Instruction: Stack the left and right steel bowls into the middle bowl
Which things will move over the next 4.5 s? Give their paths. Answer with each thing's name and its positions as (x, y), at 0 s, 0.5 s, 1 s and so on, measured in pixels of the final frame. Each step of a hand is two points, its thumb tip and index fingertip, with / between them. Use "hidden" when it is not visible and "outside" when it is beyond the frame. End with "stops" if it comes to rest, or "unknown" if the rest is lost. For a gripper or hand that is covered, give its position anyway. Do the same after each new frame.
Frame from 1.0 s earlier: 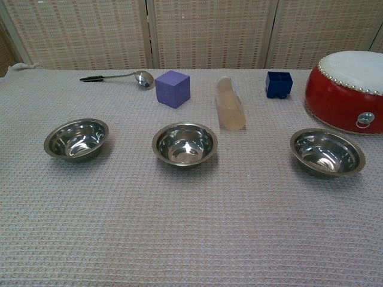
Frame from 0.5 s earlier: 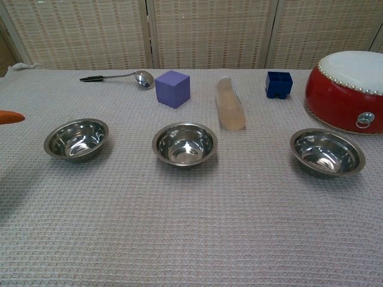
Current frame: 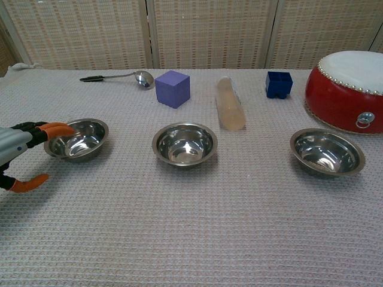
steel bowl: (77, 140) (75, 141) (84, 117) (151, 114) (183, 141) (185, 144) stops
steel bowl: (327, 152) (327, 152) (327, 152) (327, 152) (327, 152) (327, 152) (327, 152) (321, 155) (260, 116) (188, 136)
left robot hand: (48, 176)/(74, 131) (57, 165)/(64, 153) (68, 138)/(70, 135) (133, 134)/(135, 132) (159, 154)/(185, 109) (113, 145)/(137, 94) (28, 135)/(44, 84) (16, 126)/(29, 75) outside outside
right robot hand: outside outside outside outside outside outside (350, 194)/(323, 158) (333, 175)/(331, 170) (276, 132)/(275, 127) (219, 142)/(199, 124)

